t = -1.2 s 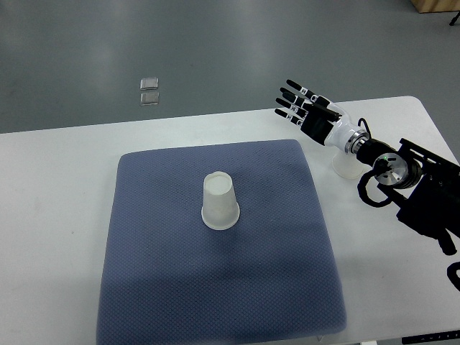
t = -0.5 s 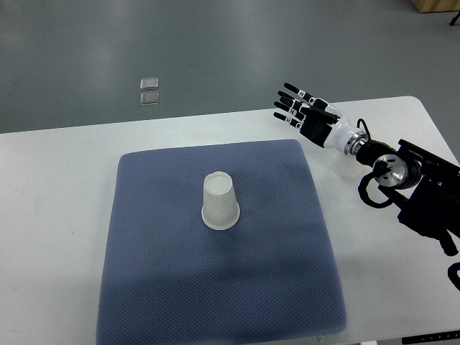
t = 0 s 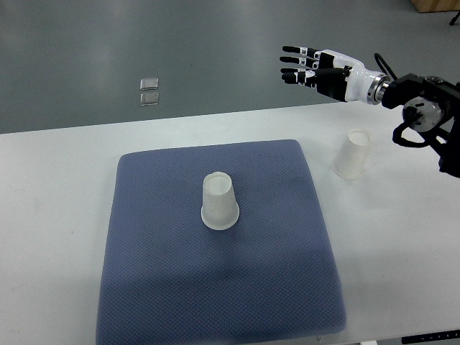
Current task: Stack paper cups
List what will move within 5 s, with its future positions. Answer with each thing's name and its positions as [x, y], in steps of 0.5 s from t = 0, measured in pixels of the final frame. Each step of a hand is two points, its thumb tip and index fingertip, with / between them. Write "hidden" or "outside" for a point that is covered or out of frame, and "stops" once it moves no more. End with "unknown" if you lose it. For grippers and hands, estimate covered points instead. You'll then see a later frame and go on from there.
white paper cup: [351, 155] [351, 155] [351, 155] [351, 155] [351, 155] [351, 155] [351, 155] [351, 153] [353, 97] [327, 54] [238, 103]
black and white robot hand: [296, 78]/[283, 49] [333, 77]/[304, 45] [369, 76]/[324, 42] [387, 101]/[348, 66] [384, 132]/[359, 98] [365, 146]/[348, 113] [359, 158]/[345, 127] [359, 157]/[348, 131] [364, 99]/[349, 72] [342, 54]/[318, 28] [249, 102]/[221, 76]

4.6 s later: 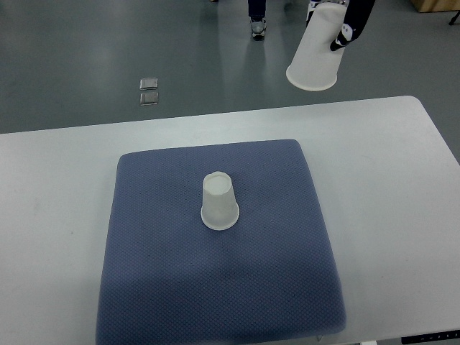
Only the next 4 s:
white paper cup: [318, 49] [217, 116] [217, 133] [217, 149] [220, 159] [222, 167] [223, 171] [221, 186] [219, 198]
black and white robot hand: [333, 49]/[307, 24] [227, 115]/[198, 90] [226, 133]/[200, 108] [226, 149]/[203, 124] [229, 160]/[207, 135] [232, 170]/[209, 145] [236, 164]/[210, 141] [233, 126]/[216, 100] [231, 95]/[220, 68]

